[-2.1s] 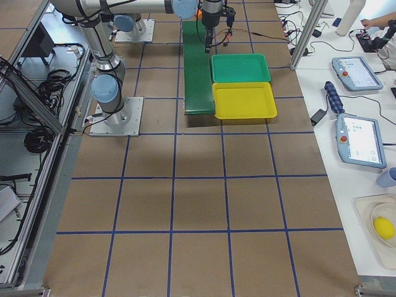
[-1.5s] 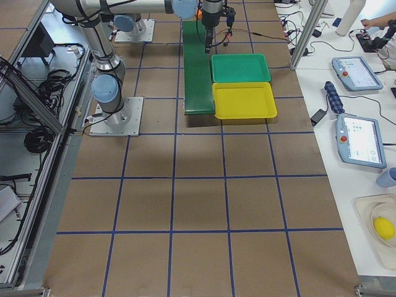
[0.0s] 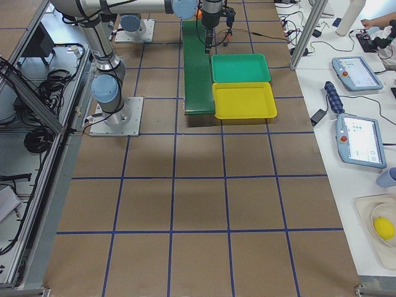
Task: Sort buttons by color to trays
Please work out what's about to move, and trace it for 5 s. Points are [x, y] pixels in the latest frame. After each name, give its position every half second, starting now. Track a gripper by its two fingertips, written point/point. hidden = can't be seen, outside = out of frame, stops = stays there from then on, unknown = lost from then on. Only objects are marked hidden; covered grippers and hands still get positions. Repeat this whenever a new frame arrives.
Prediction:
orange cylinder with white print: [200, 14] [200, 14] [200, 14] [200, 14] [200, 14] hidden hidden hidden hidden hidden [196, 32]
robot's left gripper: outside outside [220, 2]/[214, 7] [217, 9]/[211, 14] [212, 15]/[206, 19] [211, 16]/[208, 19] [217, 13]/[213, 15] [219, 14]/[213, 16] [205, 23]/[198, 24] [199, 28]/[192, 28] [200, 28]/[192, 29]

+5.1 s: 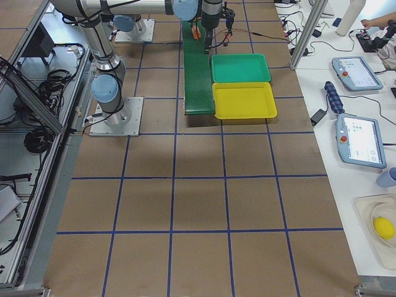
orange cylinder with white print: [196, 32] [196, 34] [196, 36] [196, 38] [196, 40] [196, 42] [196, 44] [196, 45] [196, 47] [197, 49] [197, 51]
plain orange cylinder: hidden hidden hidden [200, 14] [200, 14] [200, 14] [200, 14] hidden hidden hidden [198, 31]
robot's left gripper: [202, 26]/[191, 28] [209, 15]/[197, 19] [210, 6]/[200, 11] [209, 7]/[198, 10] [206, 10]/[194, 11] [204, 14]/[193, 14] [203, 17]/[196, 17] [204, 15]/[198, 15] [208, 11]/[201, 10] [205, 18]/[199, 18] [200, 33]/[193, 33]

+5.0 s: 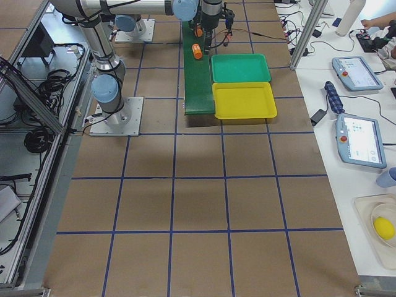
orange cylinder with white print: [197, 51] [197, 53] [197, 55] [197, 57] [198, 59] [198, 61] [198, 63] [198, 65] [198, 67] [199, 70] [199, 72]
plain orange cylinder: [198, 31] [197, 33] [195, 35] [194, 38] [194, 39] [194, 41] [194, 43] [196, 45] [196, 46] [195, 48] [196, 50]
robot's left gripper: [200, 33]/[193, 33] [203, 31]/[192, 33] [208, 21]/[196, 24] [213, 10]/[202, 12] [222, 3]/[211, 5] [219, 3]/[208, 5] [218, 7]/[207, 8] [218, 8]/[208, 9] [220, 4]/[210, 5] [219, 5]/[208, 6] [217, 7]/[207, 8]

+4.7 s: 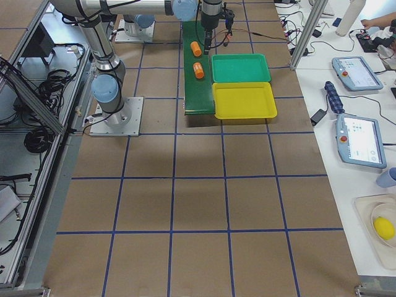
orange cylinder with white print: [199, 71] [199, 73] [199, 75] [199, 77] [199, 80] [199, 82] [200, 85] [200, 87] [200, 90] [200, 92] [200, 95]
plain orange cylinder: [196, 49] [196, 51] [196, 53] [196, 55] [196, 57] [197, 59] [197, 62] [197, 64] [197, 65] [198, 68] [198, 70]
yellow push button: hidden hidden hidden hidden hidden [198, 30] [198, 32] [197, 34] [197, 36] [197, 38] [197, 40]
robot's left gripper: [218, 6]/[208, 7] [217, 9]/[208, 9] [215, 8]/[210, 9] [213, 5]/[208, 5] [203, 15]/[197, 14] [199, 27]/[193, 27] [205, 23]/[194, 23] [209, 10]/[199, 12] [210, 6]/[201, 8] [209, 8]/[200, 10] [207, 10]/[199, 12]

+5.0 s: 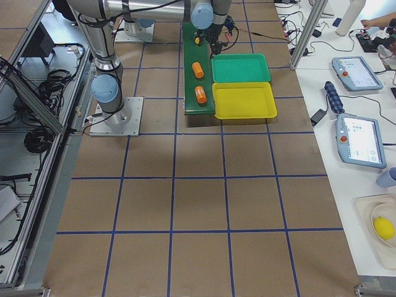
orange cylinder with white print: [200, 95] [201, 97] [201, 100] [201, 102] [201, 105] [203, 112] [206, 123] [209, 134] [209, 137] stops
plain orange cylinder: [198, 70] [198, 72] [198, 74] [198, 77] [199, 79] [199, 81] [199, 83] [199, 86] [199, 88] [200, 90] [200, 92]
yellow push button: [197, 40] [198, 41] [198, 43] [198, 45] [199, 47] [199, 49] [199, 51] [199, 53] [199, 55] [199, 57] [199, 59]
robot's left gripper: [207, 10]/[199, 12] [206, 12]/[201, 13] [209, 11]/[204, 12] [209, 17]/[203, 18] [199, 29]/[193, 29] [203, 25]/[192, 26] [209, 11]/[198, 14] [214, 2]/[205, 7] outside/[207, 6] [207, 3]/[201, 9] [204, 7]/[201, 10]
robot's right gripper: [201, 47]/[211, 58] [199, 45]/[214, 53] [210, 48]/[226, 52] [203, 46]/[218, 51] [197, 50]/[213, 55] [197, 53]/[212, 56] [199, 55]/[213, 57] [194, 60]/[209, 62] [192, 61]/[208, 62] [188, 62]/[204, 64] [187, 64]/[202, 66]

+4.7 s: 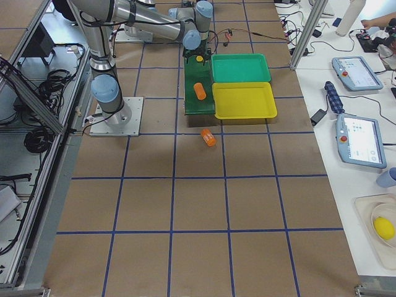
plain orange cylinder: [200, 91] [200, 93] [200, 96] [200, 98] [200, 100] [200, 103] [201, 105] [201, 108] [208, 115] [215, 122] [218, 125]
yellow push button: [199, 58] [199, 59] [200, 61] [200, 63] [200, 65] [200, 66] [200, 68] [200, 71] [200, 73] [200, 76] [211, 79]
robot's left gripper: [205, 6]/[200, 10] [206, 7]/[203, 9] [212, 3]/[209, 4] [207, 10]/[203, 10] [198, 22]/[193, 22] [200, 23]/[192, 24] [203, 6]/[192, 9] outside/[191, 2] outside/[187, 2] [191, 0]/[185, 5] [189, 4]/[185, 7]
robot's right gripper: [188, 63]/[203, 65] [188, 64]/[203, 66] [187, 65]/[202, 67] [189, 67]/[204, 68] [189, 68]/[204, 69] [190, 69]/[205, 70] [190, 69]/[205, 70] [190, 70]/[204, 71] [191, 72]/[203, 73] [197, 78]/[203, 78] [200, 79]/[206, 78]

